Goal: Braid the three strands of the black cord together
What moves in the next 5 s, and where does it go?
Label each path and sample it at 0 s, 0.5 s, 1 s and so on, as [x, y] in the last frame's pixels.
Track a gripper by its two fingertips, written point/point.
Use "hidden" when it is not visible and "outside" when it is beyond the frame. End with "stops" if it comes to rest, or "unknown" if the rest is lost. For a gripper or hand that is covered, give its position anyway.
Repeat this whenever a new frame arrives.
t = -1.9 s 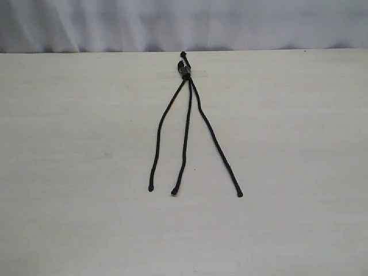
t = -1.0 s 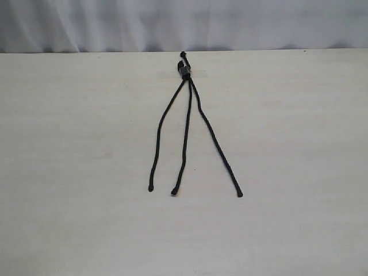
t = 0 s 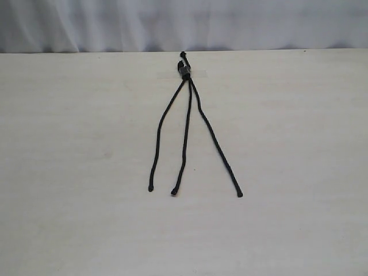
black three-strand cord: [187, 128] [187, 128] [187, 128] [187, 128] [187, 128] [187, 128] [186, 127] [182, 117] [180, 126] stops
robot's left gripper: outside outside [134, 75]/[134, 75] [168, 121]/[178, 128] [173, 132]/[190, 144] [177, 139]/[194, 150] [188, 146]/[189, 147] [157, 80]/[157, 80] [104, 92]/[104, 92] [157, 122]/[157, 122] [150, 129]/[158, 134]
robot's right gripper: outside [335, 72]/[338, 72] [272, 85]/[274, 85] [267, 77]/[269, 77] [265, 82]/[267, 82] [265, 83]/[267, 82] [265, 82]/[267, 82] [265, 81]/[267, 81] [266, 81]/[267, 80] [266, 80]/[268, 80] [261, 91]/[263, 91]

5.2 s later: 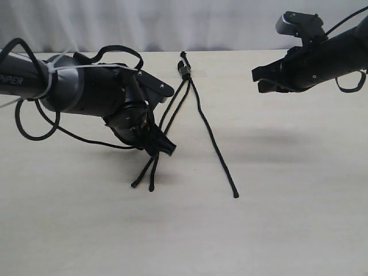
black three-strand cord: [180, 126] [180, 126] [181, 126] [178, 121] [172, 117] [172, 121] [172, 121] [172, 121] [174, 120] [182, 119] [185, 119]
robot's left gripper: [138, 139]/[146, 144] [136, 161]/[145, 166] [144, 167]/[153, 171] [153, 143]/[154, 144] [95, 129]/[97, 130] [95, 109]/[100, 111] [59, 17]/[60, 17] stops
robot's right gripper: [261, 88]/[263, 88] [262, 86]/[264, 86] [262, 85]/[263, 85] [261, 86]/[263, 86] [261, 86]/[263, 86] [255, 87]/[257, 87] [159, 132]/[178, 121] [153, 152]/[169, 142] [166, 156]/[168, 154] [229, 96]/[230, 94] [232, 144]/[233, 143]

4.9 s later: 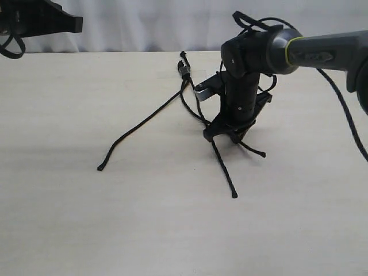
black three-strand cord: [188, 118] [172, 123] [169, 124] [169, 124] [170, 122] [177, 113] [180, 115] [183, 117] stops
robot's left gripper: [60, 15]/[60, 15] [60, 15]/[60, 15] [60, 15]/[60, 15] [60, 15]/[60, 15] [60, 15]/[60, 15] [60, 15]/[60, 15] [60, 15]/[60, 15] [60, 15]/[60, 15] [60, 15]/[60, 15] [100, 73]/[100, 73] [154, 146]/[170, 158]
robot's right gripper: [237, 139]/[238, 138] [180, 167]/[181, 166] [207, 106]/[209, 105] [179, 158]/[196, 145] [178, 171]/[180, 168] [249, 90]/[251, 89] [263, 122]/[269, 119] [255, 99]/[275, 91] [268, 51]/[270, 50] [278, 33]/[280, 32] [300, 38]/[302, 38]

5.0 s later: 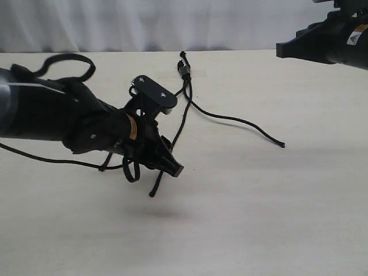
black three-strand cord: [183, 117] [183, 117] [180, 117] [171, 112] [176, 114] [181, 116] [171, 119] [172, 122] [172, 122] [172, 122] [171, 119]
robot's left gripper: [154, 146]/[170, 158] [164, 164]/[178, 178] [166, 173]/[166, 174] [107, 113]/[108, 114] [158, 168]/[158, 169] [130, 122]/[131, 122] [117, 128]/[117, 129] [94, 132]/[105, 139] [111, 125]/[111, 125] [127, 140]/[141, 149] [132, 120]/[133, 121]

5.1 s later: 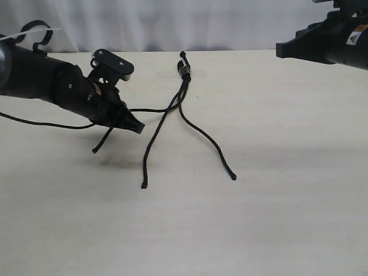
black three-strand cord: [170, 118] [159, 119] [159, 119] [159, 119] [159, 119] [165, 116] [180, 117] [194, 121] [191, 122] [183, 123] [191, 124]
robot's left gripper: [125, 119]/[126, 120] [110, 130]/[117, 133] [108, 99]/[115, 102] [33, 1]/[33, 2] outside stops
robot's right gripper: [300, 38]/[302, 38] [300, 38]/[302, 38] [301, 47]/[304, 47] [156, 119]/[170, 113] [101, 160]/[124, 148] [149, 143]/[151, 141] [232, 93]/[234, 92] [239, 117]/[240, 116] [241, 145]/[242, 144] [231, 131]/[232, 130] [245, 127]/[247, 126]

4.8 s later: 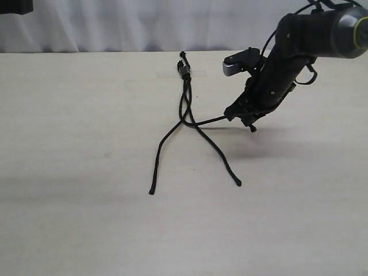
robot's right gripper: [245, 124]/[247, 123] [241, 126]/[262, 118] [254, 74]/[259, 72] [328, 10]/[331, 9] [344, 38]/[348, 37] [344, 38]/[348, 37] [344, 38]/[348, 37] [344, 38]/[348, 37] [344, 38]/[348, 37] [344, 37]/[347, 37] outside

